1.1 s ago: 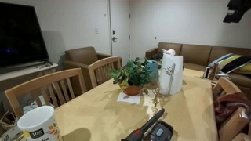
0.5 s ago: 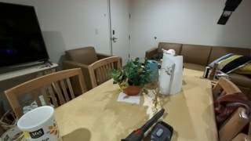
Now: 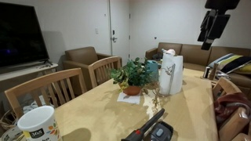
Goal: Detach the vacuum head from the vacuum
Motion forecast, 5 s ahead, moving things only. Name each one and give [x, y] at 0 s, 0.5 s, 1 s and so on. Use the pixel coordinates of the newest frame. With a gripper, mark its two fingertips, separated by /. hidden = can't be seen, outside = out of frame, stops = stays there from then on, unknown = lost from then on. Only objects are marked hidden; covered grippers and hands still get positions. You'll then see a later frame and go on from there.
gripper: [200, 41]/[204, 49] [199, 41]/[204, 49] [183, 59]/[191, 70] [176, 88]/[180, 93] [177, 89]/[179, 91] [173, 114]/[173, 114] [163, 127]/[164, 127] [155, 133]/[155, 133] [155, 135]/[156, 135] outside [155, 139]/[155, 139]

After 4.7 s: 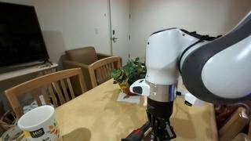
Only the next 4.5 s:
grey handheld vacuum body: [161, 133] [161, 133] [161, 133] [161, 134] [160, 135] [160, 135] [161, 135] [170, 134] [179, 133] [180, 132]
gripper: outside [153, 139]/[153, 139] [152, 139]/outside outside outside outside outside [158, 139]/[158, 139] [167, 139]/[167, 139] [165, 139]/[166, 139]

